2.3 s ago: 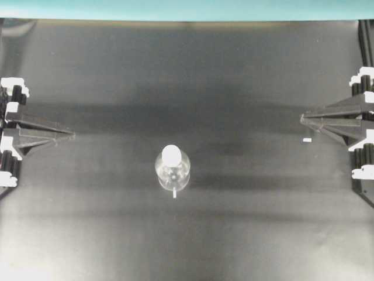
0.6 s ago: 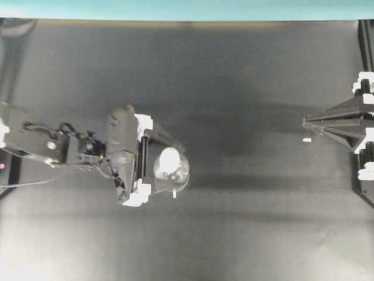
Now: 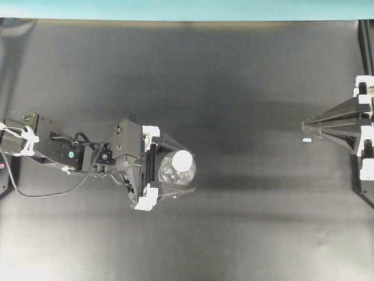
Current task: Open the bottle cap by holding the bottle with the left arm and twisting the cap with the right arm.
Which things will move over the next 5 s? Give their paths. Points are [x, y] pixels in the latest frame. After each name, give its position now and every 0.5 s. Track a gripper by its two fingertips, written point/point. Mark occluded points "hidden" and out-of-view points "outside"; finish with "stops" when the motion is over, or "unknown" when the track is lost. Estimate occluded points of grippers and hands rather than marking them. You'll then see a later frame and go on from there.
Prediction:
clear plastic bottle with white cap: [177, 169] [173, 167] [171, 165] [172, 166] [172, 167] [173, 168] [173, 169] [172, 170] [170, 171] stops
robot's left gripper: [194, 156]/[194, 192] [184, 159]/[185, 193] [184, 161]/[185, 191] [185, 164]/[185, 195] [185, 165]/[185, 195] [185, 166]/[185, 196] [185, 168]/[185, 198] [184, 166]/[185, 196] [182, 166]/[182, 197] stops
robot's right gripper: [309, 129]/[309, 124] [306, 142]/[306, 137] [278, 172]/[284, 139] [208, 149]/[236, 126] [157, 163]/[187, 138] [166, 163]/[189, 142] [175, 165]/[181, 146] [180, 163]/[175, 143] [184, 166]/[173, 147] [187, 172]/[171, 145] [185, 177]/[174, 136]

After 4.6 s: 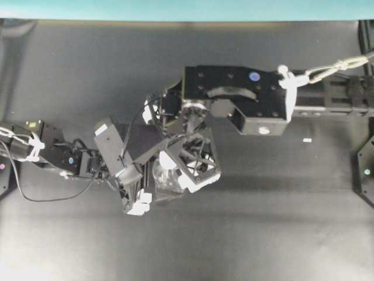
clear plastic bottle with white cap: [169, 172] [169, 172] [168, 172] [168, 172] [168, 172] [168, 172] [168, 172] [168, 172] [168, 172] [166, 172] [162, 170]
robot's right gripper: [188, 178]/[168, 143] [179, 175]/[178, 132] [156, 154]/[183, 123] [154, 167]/[180, 137] [161, 164]/[174, 147] [169, 166]/[171, 145] [177, 163]/[167, 144] [186, 159]/[167, 147] [187, 157]/[168, 145] [197, 160]/[163, 140] [197, 141]/[173, 108]

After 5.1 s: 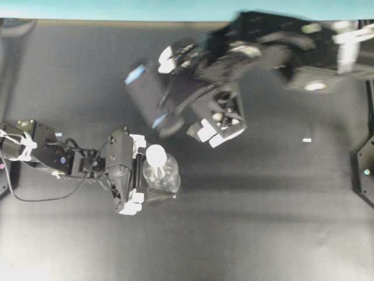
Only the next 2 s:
robot's left gripper: [175, 166]/[174, 196] [171, 166]/[171, 196] [171, 165]/[171, 197] [170, 166]/[170, 198] [167, 167]/[167, 199]
robot's right gripper: [196, 135]/[175, 100] [201, 161]/[193, 120] [238, 171]/[233, 127] [281, 166]/[276, 124] [295, 172]/[290, 135]

